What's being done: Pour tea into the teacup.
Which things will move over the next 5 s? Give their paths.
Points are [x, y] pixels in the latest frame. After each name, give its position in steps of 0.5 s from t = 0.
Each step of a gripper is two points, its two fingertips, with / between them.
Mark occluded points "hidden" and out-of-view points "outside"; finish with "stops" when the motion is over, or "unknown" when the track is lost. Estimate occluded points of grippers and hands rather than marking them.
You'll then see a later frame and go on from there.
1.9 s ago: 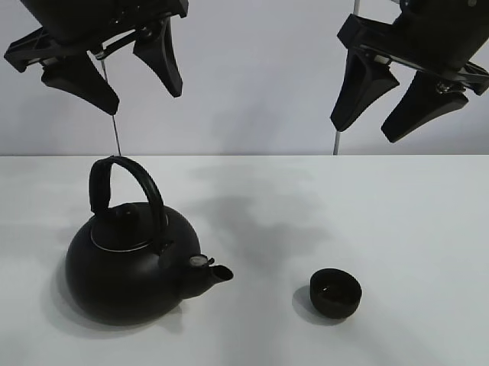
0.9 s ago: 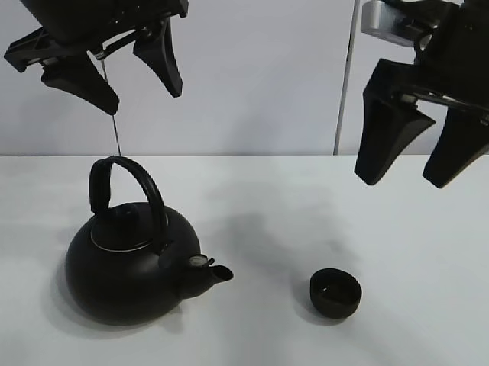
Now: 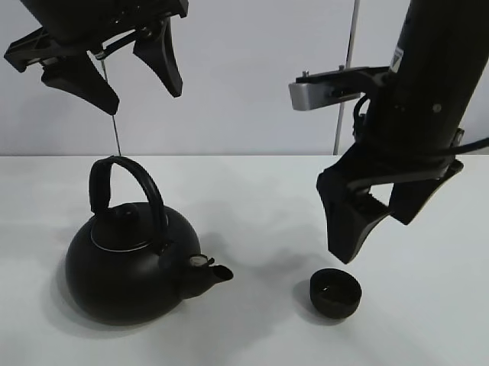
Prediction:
small black teacup: [335, 293] [335, 293] [335, 293] [335, 293] [329, 298] [320, 276] [303, 249] [283, 247] [269, 252] [260, 253] [251, 254]
right gripper: [342, 261]/[403, 222] [324, 285]/[388, 248] [324, 314]/[384, 266] [308, 332]/[371, 290] [309, 328]/[358, 298] [302, 301]/[342, 279] [283, 272]/[319, 254] [263, 266]/[297, 252] [249, 270]/[284, 257] [241, 271]/[279, 258] [233, 272]/[273, 260]

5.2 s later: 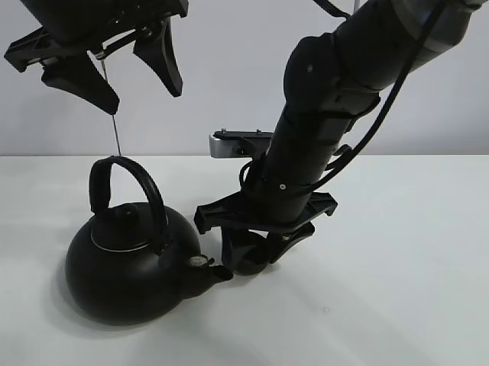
left gripper: [115, 111]/[178, 95] [115, 111]/[178, 95] [115, 111]/[178, 95] [115, 111]/[178, 95] [115, 111]/[178, 95] [115, 111]/[178, 95] [115, 111]/[178, 95] [115, 111]/[178, 95] [115, 111]/[178, 95] [115, 111]/[179, 94] [112, 100]/[145, 86]
right gripper: [230, 273]/[271, 261] [223, 274]/[273, 265] [222, 261]/[274, 252] [225, 251]/[279, 244] [260, 238]/[313, 236] [316, 150]/[369, 164] [335, 145]/[389, 161] stops

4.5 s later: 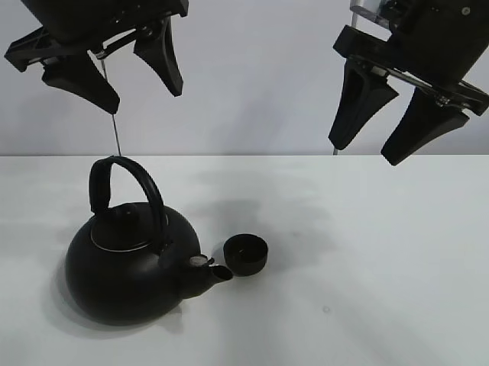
left gripper: [115, 111]/[179, 94] [112, 100]/[144, 86] [109, 88]/[109, 78] [93, 113]/[80, 110] [111, 169]/[70, 150] [94, 171]/[49, 155] [99, 183]/[57, 167] [113, 203]/[75, 183] [120, 190]/[82, 170] [127, 183]/[91, 164] [134, 186]/[104, 166]

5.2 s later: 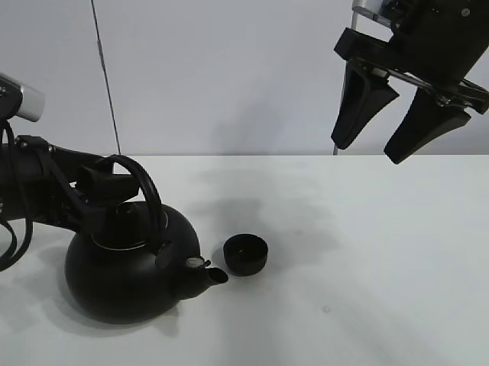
black teapot: [137, 253] [140, 246] [147, 230] [153, 205] [157, 186] [162, 188] [167, 193] [163, 194] [159, 195] [156, 191] [153, 186]
left gripper: [138, 187]/[109, 167] [127, 173]/[118, 166] [130, 162]/[121, 154] [137, 142]/[128, 134] [140, 126]/[133, 120] [147, 128]/[139, 121] [155, 133]/[147, 126] [154, 133]/[147, 126] [154, 134]/[147, 126] [152, 130]/[145, 122] [149, 125]/[143, 117]

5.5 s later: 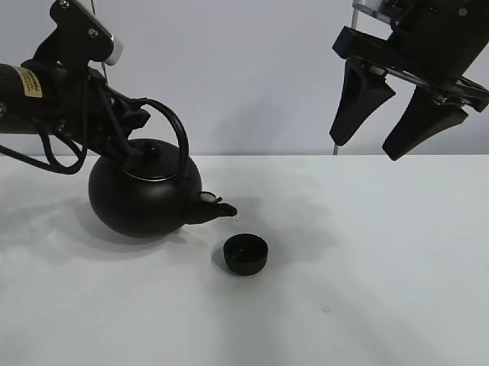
black teapot: [151, 181] [151, 181] [151, 181] [159, 177] [156, 176] [142, 226] [133, 245] [133, 257] [132, 258] [129, 262] [129, 262]
left gripper: [147, 120]/[141, 111] [147, 120]/[141, 111] [147, 120]/[141, 111] [145, 116]/[137, 108] [132, 114]/[124, 106] [116, 160]/[107, 152] [108, 176]/[97, 168] [111, 186]/[102, 176] [113, 186]/[102, 176] [116, 191]/[99, 180] [95, 185]/[68, 174]

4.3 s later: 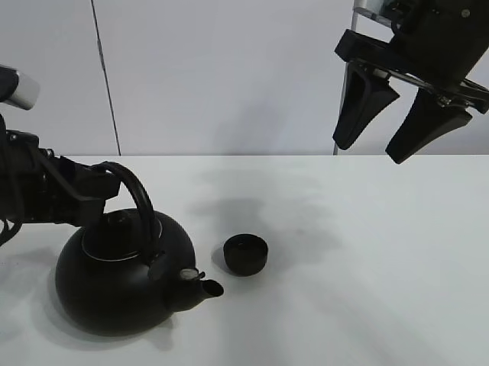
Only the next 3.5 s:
left gripper: [119, 186]/[107, 176] [109, 193]/[85, 182] [78, 174]/[46, 164] [48, 76]/[21, 63] [50, 62]/[78, 42] [63, 91]/[121, 68] [76, 111]/[136, 89] [79, 121]/[141, 99]

